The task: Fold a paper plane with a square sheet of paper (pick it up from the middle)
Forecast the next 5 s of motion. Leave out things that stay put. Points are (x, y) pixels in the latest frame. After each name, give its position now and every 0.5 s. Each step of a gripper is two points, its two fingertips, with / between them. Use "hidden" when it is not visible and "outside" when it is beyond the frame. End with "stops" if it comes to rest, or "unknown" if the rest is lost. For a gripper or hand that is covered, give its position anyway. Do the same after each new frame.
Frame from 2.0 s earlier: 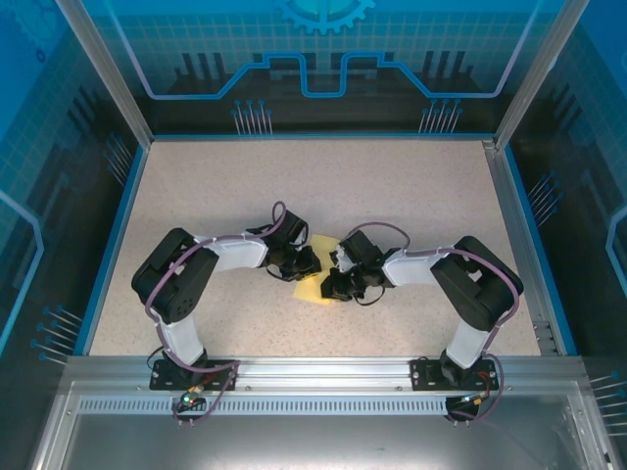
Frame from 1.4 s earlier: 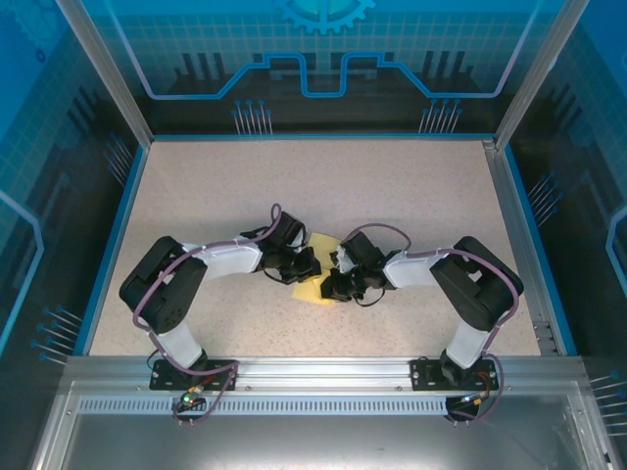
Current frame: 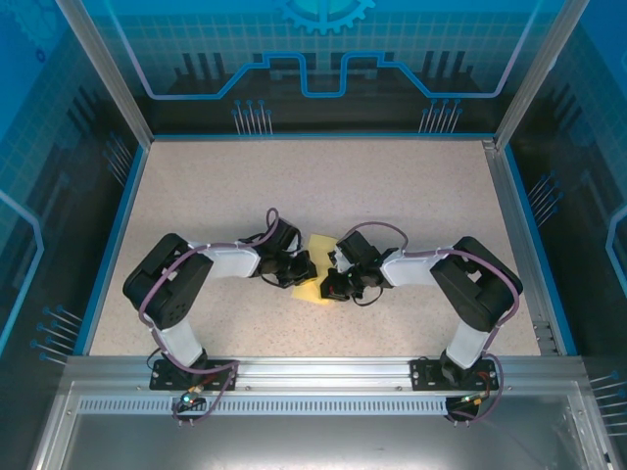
robot's left gripper: (313, 277)/(314, 277) (313, 277)/(313, 277) (312, 276)/(313, 276) (309, 273)/(310, 272) (302, 266)/(305, 265) (294, 258)/(297, 255) (292, 248)/(296, 246) (306, 268)/(309, 267) stops
robot's right gripper: (323, 298)/(323, 298) (323, 298)/(323, 298) (322, 297)/(322, 297) (321, 295)/(321, 295) (321, 295)/(321, 295) (321, 295)/(321, 295) (321, 294)/(321, 294) (321, 294)/(321, 294) (313, 283)/(313, 283) (311, 284)/(311, 284) (318, 294)/(318, 294)

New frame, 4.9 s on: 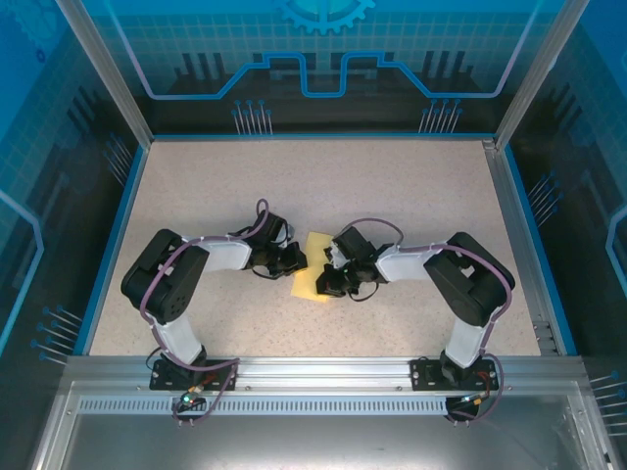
yellow sheet of paper: (316, 267) (316, 267) (316, 267) (316, 267) (315, 266) (315, 265) (341, 235) (377, 245) (339, 257) (308, 266) (308, 266)
robot's left gripper: (305, 268)/(306, 267) (305, 268)/(306, 267) (305, 268)/(306, 267) (304, 269)/(306, 268) (303, 269)/(306, 267) (300, 259)/(306, 256) (275, 250)/(287, 244) (245, 252)/(261, 242) (209, 259)/(229, 245) (242, 254)/(260, 242) (285, 253)/(299, 245)
robot's right gripper: (318, 293)/(318, 293) (324, 300)/(324, 300) (331, 291)/(338, 293) (324, 271)/(334, 275) (319, 267)/(326, 270) (322, 272)/(324, 273) (345, 244)/(345, 244) (376, 241)/(376, 241) (312, 270)/(316, 268) (308, 246)/(323, 246) (313, 248)/(323, 250)

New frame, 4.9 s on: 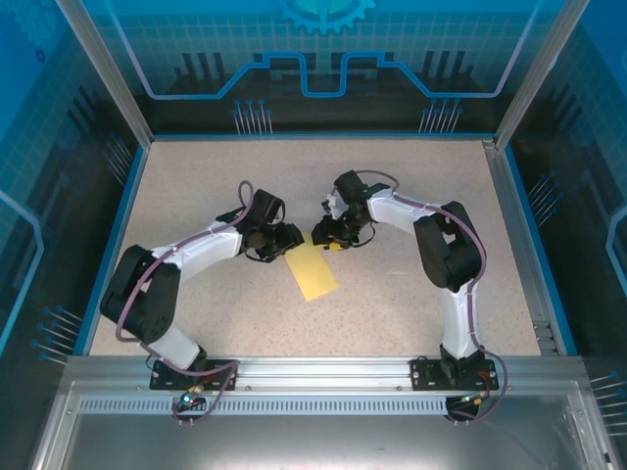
robot's left gripper: (284, 252)/(298, 243) (284, 258)/(298, 249) (286, 256)/(300, 248) (287, 253)/(302, 245) (290, 247)/(305, 239) (299, 252)/(312, 245) (307, 244)/(319, 238) (301, 242)/(314, 235) (302, 256)/(317, 254) (308, 282)/(328, 294) (309, 290)/(329, 308)
robot's right gripper: (314, 246)/(325, 248) (313, 252)/(322, 254) (318, 263)/(326, 265) (323, 267)/(324, 267) (333, 276)/(334, 277) (328, 271)/(331, 273) (326, 264)/(331, 268) (326, 266)/(328, 267) (325, 264)/(329, 267) (323, 260)/(325, 262) (322, 258)/(324, 260)

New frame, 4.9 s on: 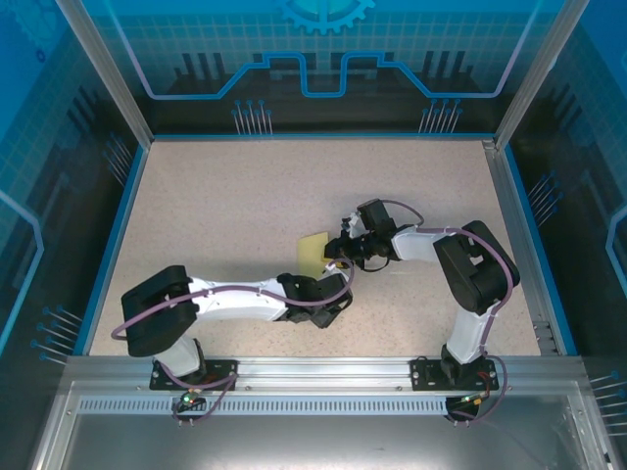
robot's left gripper: (309, 291)/(328, 308) (314, 285)/(330, 299) (319, 288)/(322, 290) (312, 284)/(312, 284) (312, 285)/(312, 285) (307, 282)/(308, 282) (301, 277)/(302, 278) stops
robot's right gripper: (322, 258)/(324, 260) (322, 259)/(324, 261) (324, 261)/(327, 263) (332, 250)/(337, 254) (315, 245)/(318, 246) (320, 257)/(322, 257) stops

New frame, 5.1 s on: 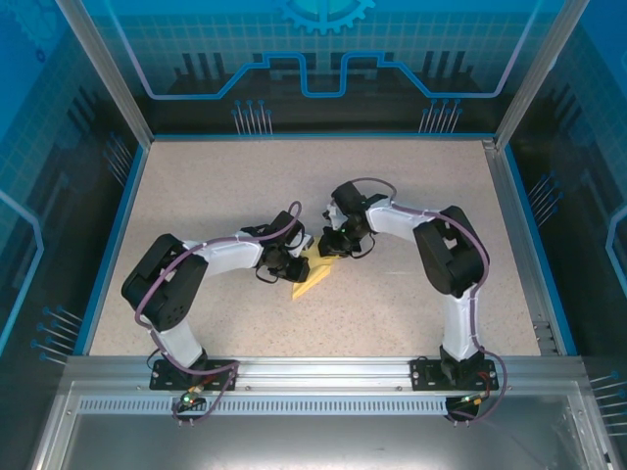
robot's right gripper: (322, 256)/(325, 257) (318, 251)/(322, 251) (321, 254)/(324, 254) (321, 254)/(324, 254) (321, 254)/(324, 254) (321, 254)/(324, 254) (320, 253)/(324, 253) (320, 260)/(321, 260) (312, 268)/(313, 269) (315, 273)/(316, 273) (316, 276)/(317, 276)

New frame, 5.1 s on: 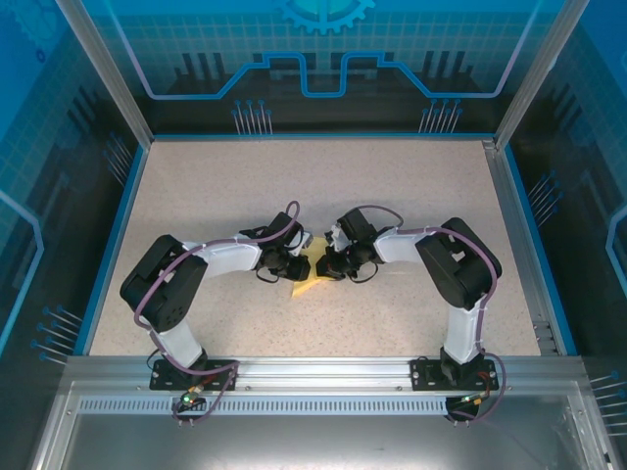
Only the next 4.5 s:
robot's left gripper: (301, 273)/(305, 274) (296, 269)/(308, 272) (303, 269)/(310, 269) (308, 283)/(314, 283) (305, 289)/(311, 288) (305, 290)/(310, 289) (302, 292)/(308, 292) (296, 297)/(302, 297) (289, 300)/(296, 299) (300, 282)/(306, 280)

